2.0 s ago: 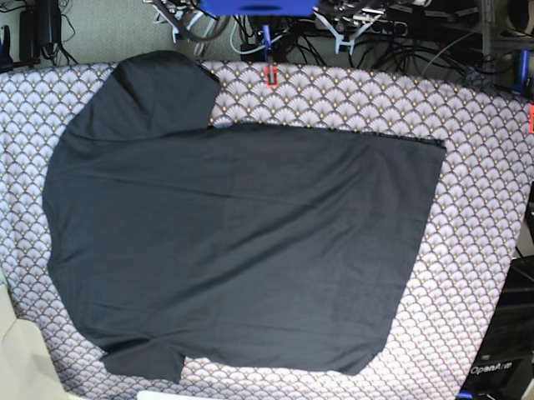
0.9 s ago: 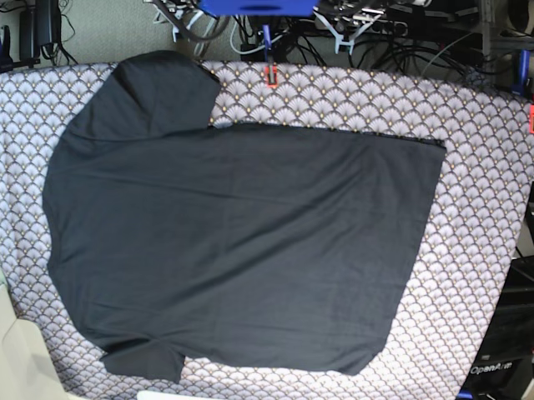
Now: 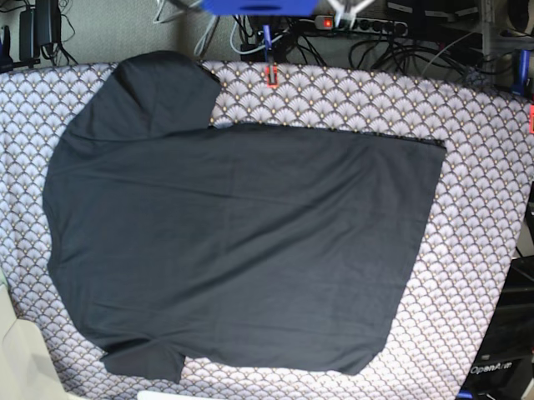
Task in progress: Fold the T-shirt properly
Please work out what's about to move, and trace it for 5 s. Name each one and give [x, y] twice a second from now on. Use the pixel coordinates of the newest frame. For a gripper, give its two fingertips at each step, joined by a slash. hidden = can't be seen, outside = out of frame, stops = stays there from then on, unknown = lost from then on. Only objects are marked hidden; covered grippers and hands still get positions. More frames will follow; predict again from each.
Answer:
robot's left gripper: outside outside outside [468, 59]/[468, 59] [335, 43]/[335, 44] outside outside outside outside outside [408, 10]/[407, 10]
robot's right gripper: outside outside outside outside [109, 21]/[107, 21] [110, 35]/[108, 35] [107, 41]/[105, 41] [110, 44]/[108, 44] [109, 44]/[108, 44] [105, 47]/[103, 47] [105, 51]/[104, 51]

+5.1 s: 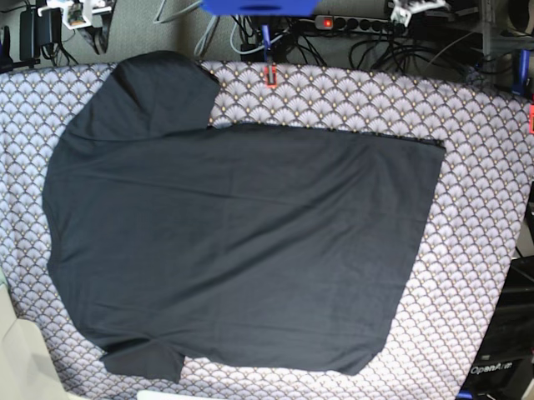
robot's left gripper: [400, 5]/[400, 5] outside outside outside [455, 45]/[455, 44] [464, 110]/[464, 110] [432, 121]/[432, 121] [450, 135]/[424, 129] [455, 146]/[429, 143] [445, 148]/[420, 150] [443, 146]/[419, 150]
robot's right gripper: [105, 51]/[104, 51] [105, 51]/[103, 52] [106, 58]/[105, 58] [106, 68]/[104, 68] [107, 70]/[105, 71] [106, 93]/[105, 93] [124, 121]/[121, 121] [118, 115]/[97, 118] [119, 111]/[97, 114] [114, 109]/[92, 112] [113, 110]/[91, 113]

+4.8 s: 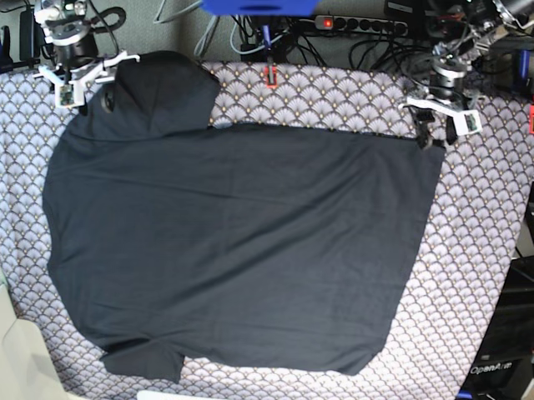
dark grey T-shirt: [230, 228] [230, 228] [230, 228] [230, 228] [230, 228] [230, 228] [230, 228] [230, 229] [227, 230] [224, 249] [221, 264]
robot's left gripper: [445, 144]/[421, 148] [441, 151]/[417, 155] [430, 163]/[408, 167] [420, 163]/[419, 163] [421, 161]/[419, 161] [422, 160]/[421, 160] [422, 160]/[421, 161] [420, 161]/[418, 161] [420, 178]/[419, 178] [433, 216]/[431, 217] [422, 245]/[421, 246]
robot's right gripper: [113, 109]/[91, 112] [113, 110]/[91, 113] [97, 113]/[75, 115] [102, 106]/[81, 109] [93, 118]/[70, 119] [75, 115]/[55, 111] [94, 124]/[73, 123] [86, 125]/[85, 125] [68, 149]/[67, 149] [50, 189]/[49, 189] [74, 239]/[72, 239]

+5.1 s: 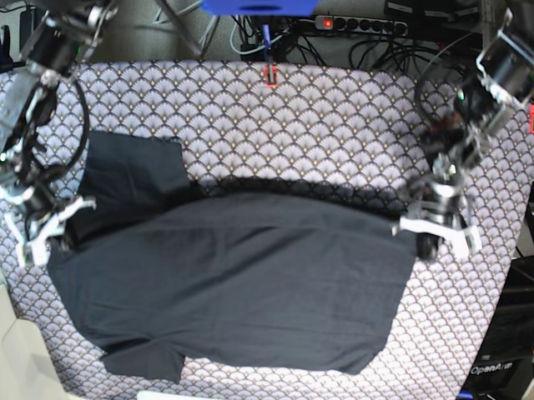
dark grey T-shirt: [220, 267] [221, 281] [223, 283] [223, 285] [224, 287] [224, 290] stops
robot's left gripper: [421, 260]/[420, 260] [418, 278]/[417, 279] [420, 298]/[419, 299] [413, 283]/[412, 284] [414, 287]/[412, 288] [419, 288]/[411, 293] [425, 313]/[417, 318] [424, 309]/[416, 314] [433, 274]/[424, 278] [444, 222]/[436, 227] [448, 223]/[440, 227]
robot's right gripper: [75, 249]/[74, 249] [74, 270]/[73, 270] [95, 290]/[94, 290] [91, 296]/[90, 296] [97, 304]/[96, 304] [88, 314]/[87, 314] [89, 313]/[88, 313] [92, 311]/[87, 312] [90, 252]/[71, 253] [115, 224]/[93, 231] [102, 223]/[81, 225]

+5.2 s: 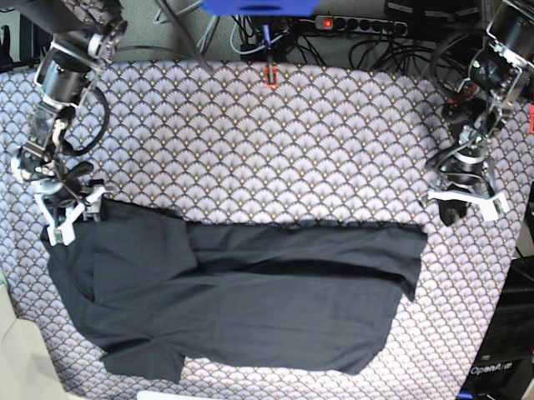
robot's left gripper: [449, 223]/[441, 227] [449, 223]/[441, 228] [447, 218]/[439, 222] [447, 212]/[439, 216] [447, 209]/[439, 213] [444, 208]/[436, 212] [448, 203]/[439, 207] [462, 154]/[459, 155] [458, 158]/[458, 158] [455, 171]/[455, 171] [454, 170]/[454, 170]
robot's right gripper: [108, 218]/[88, 219] [120, 210]/[103, 211] [110, 234]/[108, 234] [113, 296]/[111, 297] [119, 323]/[117, 323] [117, 342]/[115, 342] [115, 318]/[102, 319] [137, 276]/[135, 276] [234, 260]/[233, 261] [265, 265]/[264, 266] [240, 343]/[239, 343]

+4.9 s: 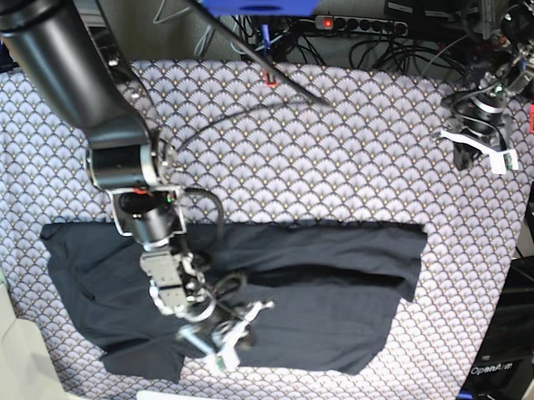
robot's left gripper: [454, 170]/[454, 170] [455, 170]/[455, 170] [454, 174]/[454, 174] [454, 174]/[454, 174] [454, 174]/[454, 174] [390, 276]/[390, 276] [305, 275]/[304, 275] [316, 274]/[316, 274] [295, 289]/[295, 289] [342, 272]/[342, 272] [420, 249]/[396, 257]
robot's right gripper: [255, 340]/[254, 340] [260, 293]/[258, 294] [279, 272]/[278, 273] [280, 303]/[278, 303] [262, 289]/[260, 290] [236, 263]/[235, 264] [209, 250]/[207, 251] [197, 228]/[196, 230] [178, 176]/[177, 178] [114, 221]/[92, 231] [67, 240]/[47, 240]

